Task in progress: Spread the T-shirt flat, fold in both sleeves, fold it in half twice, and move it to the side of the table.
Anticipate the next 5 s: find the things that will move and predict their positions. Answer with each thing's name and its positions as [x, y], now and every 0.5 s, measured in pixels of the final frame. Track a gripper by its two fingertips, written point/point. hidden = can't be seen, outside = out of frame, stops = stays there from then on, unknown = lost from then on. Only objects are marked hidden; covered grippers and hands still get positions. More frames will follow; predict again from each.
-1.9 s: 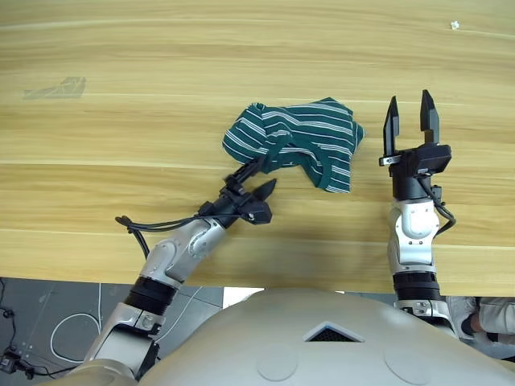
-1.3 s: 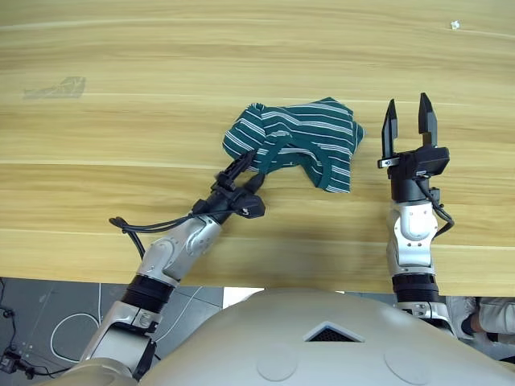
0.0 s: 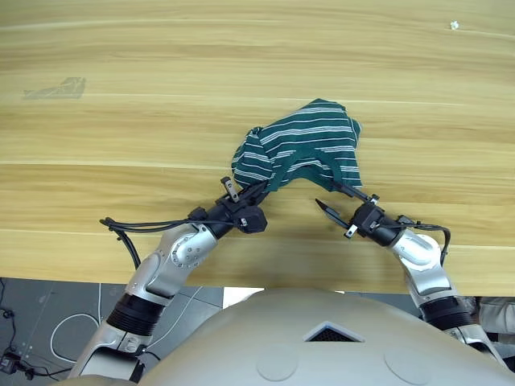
green striped T-shirt: [299, 146] [299, 147] [299, 147] [303, 144] [307, 144] [307, 146] [308, 148] [310, 150] [308, 103] [306, 56] [298, 25]
left gripper: [266, 183]/[269, 190] [264, 182]/[266, 189] [264, 181]/[266, 188] [268, 184]/[270, 190] [276, 185]/[279, 194] [283, 184]/[288, 198] [291, 185]/[297, 201] [299, 194]/[303, 203] outside outside outside
right gripper: [315, 199]/[332, 183] [325, 192]/[343, 177] [331, 188]/[339, 181] [356, 150]/[360, 145] [370, 127]/[373, 121] [365, 131]/[367, 125] [360, 134]/[362, 129] [356, 138]/[360, 132] outside outside outside

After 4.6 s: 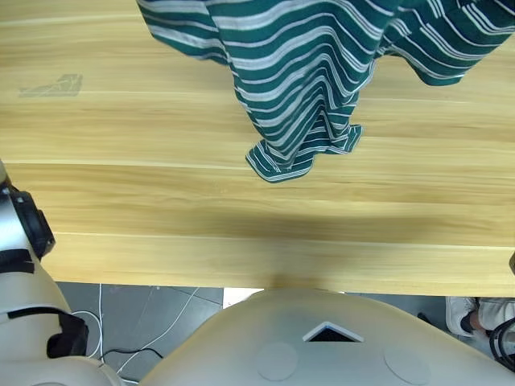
green striped T-shirt: [306, 47] [296, 20] [282, 12] [282, 15] [285, 80] [282, 153] [281, 178] [281, 181] [282, 180] [283, 180] [297, 171]
left gripper: outside outside outside outside [212, 106]/[213, 113] [226, 192]/[227, 198] [226, 227]/[226, 239] [227, 201]/[229, 234] [251, 138]/[251, 180] [262, 132]/[261, 174] [272, 157]/[271, 193]
right gripper: outside outside outside outside [363, 117]/[365, 112] [349, 213]/[351, 209] [339, 242]/[340, 236] [346, 234]/[346, 201] [314, 116]/[333, 61] [304, 109]/[319, 55] [343, 74]/[363, 14]

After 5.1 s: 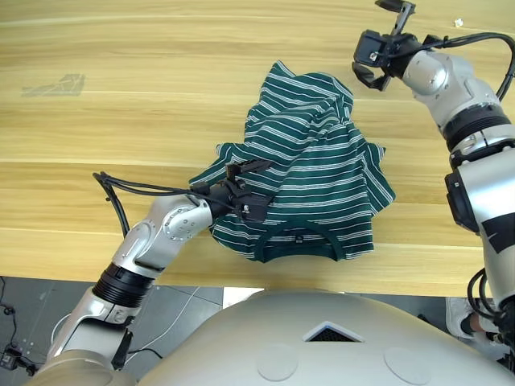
green striped T-shirt: [300, 169] [286, 174] [269, 183] [269, 183] [272, 179] [264, 185] [258, 189] [256, 188] [256, 188] [256, 188] [277, 172]
left gripper: [274, 162]/[274, 198] [254, 170]/[256, 204] [232, 175]/[237, 210] [230, 79]/[253, 136] [238, 54]/[259, 97] [206, 71]/[226, 109] [182, 72]/[207, 109] [190, 72]/[217, 108] [174, 0]/[218, 37] [154, 0]/[209, 30] [151, 0]/[199, 39]
right gripper: [352, 64]/[375, 2] [348, 77]/[384, 23] [348, 154]/[375, 109] [336, 212]/[343, 163] [342, 200]/[349, 151] [354, 220]/[358, 171] [357, 226]/[363, 169] [352, 215]/[362, 142] [304, 101]/[328, 46] [306, 115]/[322, 60] [361, 101]/[374, 46]

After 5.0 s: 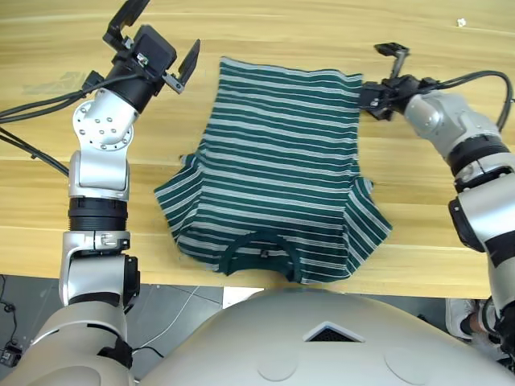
green striped T-shirt: [277, 172] [295, 163] [295, 163] [278, 153] [268, 147] stops
left gripper: [151, 0]/[199, 39] [156, 12]/[199, 57] [248, 31]/[268, 78] [245, 52]/[265, 93] [203, 15]/[243, 27] [172, 69]/[203, 68] [147, 184]/[150, 182] [155, 182]/[160, 177] [158, 179]/[163, 174] [154, 177]/[158, 173] [161, 175]/[164, 172]
right gripper: [361, 101]/[374, 46] [385, 105]/[410, 49] [406, 0]/[459, 0] [402, 0]/[475, 0] [387, 24]/[459, 0] [411, 44]/[476, 14] [460, 64]/[513, 39] [457, 66]/[513, 39] [453, 68]/[513, 38] [451, 70]/[513, 37] [447, 72]/[513, 36]

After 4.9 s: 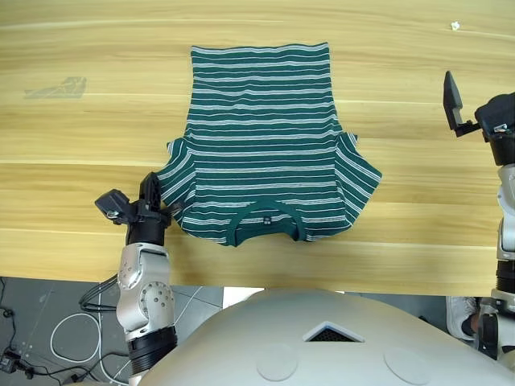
green striped T-shirt: [264, 145] [268, 145] [273, 145] [275, 148] [275, 148] [275, 149] [275, 149] [276, 148] [277, 147] [274, 148] [273, 149]
left gripper: [150, 175]/[154, 172] [198, 176]/[201, 174] [225, 183]/[229, 184] [235, 191]/[240, 193] [204, 170]/[211, 171] [172, 150]/[182, 150] [158, 139]/[169, 138] [168, 142]/[179, 142] [179, 146]/[189, 146] [183, 146]/[194, 146] [188, 147]/[199, 148]
right gripper: [448, 71]/[513, 36] [441, 77]/[513, 34] [429, 83]/[508, 36] [416, 98]/[487, 54] [398, 128]/[453, 96] [380, 158]/[419, 139] [372, 172]/[397, 161] [378, 162]/[394, 154] [385, 152]/[392, 147] [356, 163]/[360, 159] [331, 185]/[334, 180]

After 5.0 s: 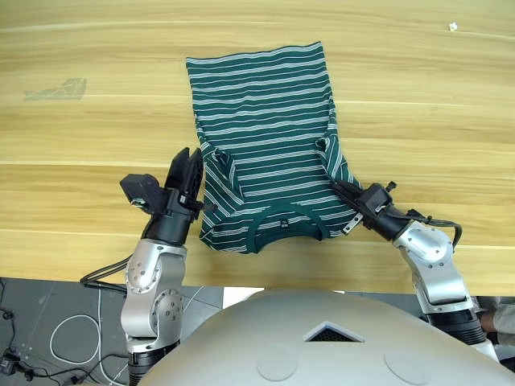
green striped T-shirt: [273, 149] [273, 149] [273, 149] [273, 149] [274, 149] [274, 150] [275, 150] [276, 150] [276, 150] [277, 150] [289, 185]
left gripper: [188, 147]/[199, 148] [193, 151]/[204, 153] [178, 167]/[187, 172] [180, 194]/[183, 203] [213, 206]/[213, 215] [216, 212]/[215, 226] [221, 211]/[217, 229] [218, 209]/[215, 224] [213, 209]/[210, 218] [206, 208]/[204, 212] [194, 224]/[189, 232]
right gripper: [331, 185]/[334, 180] [309, 202]/[323, 184] [357, 181]/[375, 147] [382, 163]/[392, 134] [376, 173]/[375, 154] [368, 182]/[366, 165] [361, 193]/[359, 173] [357, 203]/[355, 188] [353, 213]/[352, 205] [349, 222]/[348, 219] [377, 252]/[376, 244]

